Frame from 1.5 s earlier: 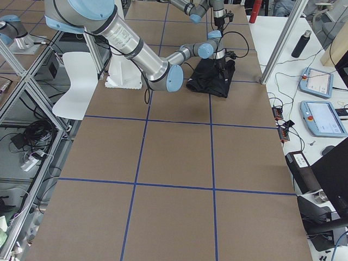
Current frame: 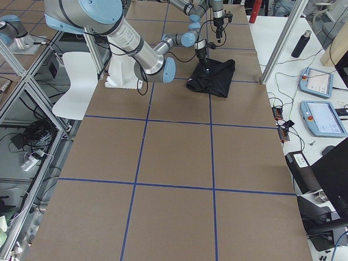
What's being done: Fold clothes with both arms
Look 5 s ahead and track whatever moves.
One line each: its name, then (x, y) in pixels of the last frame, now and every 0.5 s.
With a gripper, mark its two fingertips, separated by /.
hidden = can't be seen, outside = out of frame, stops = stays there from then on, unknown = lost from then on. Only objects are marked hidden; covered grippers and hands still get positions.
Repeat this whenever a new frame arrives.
robot's left gripper: (221, 38)/(219, 43) (221, 38)/(219, 43) (221, 38)/(219, 43) (221, 38)/(219, 43) (221, 38)/(219, 43) (221, 34)/(219, 39) (220, 18)/(217, 24) (211, 2)/(208, 8) outside outside outside
robot's right gripper: (205, 71)/(208, 73) (206, 72)/(208, 74) (214, 74)/(214, 74) (224, 83)/(224, 83) (228, 85)/(230, 87) (230, 75)/(235, 81) (226, 79)/(232, 87) (220, 102)/(227, 112) (214, 128)/(221, 142) (204, 149)/(211, 166) (196, 157)/(201, 174)

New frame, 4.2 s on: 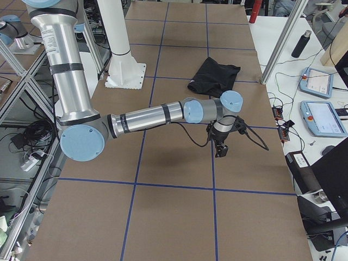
robot's right gripper: (209, 140)/(217, 155) (199, 155)/(205, 172) (195, 156)/(200, 174) (189, 160)/(193, 178) (181, 163)/(183, 182) (182, 160)/(183, 179) (182, 158)/(184, 177) (183, 155)/(185, 174) stops

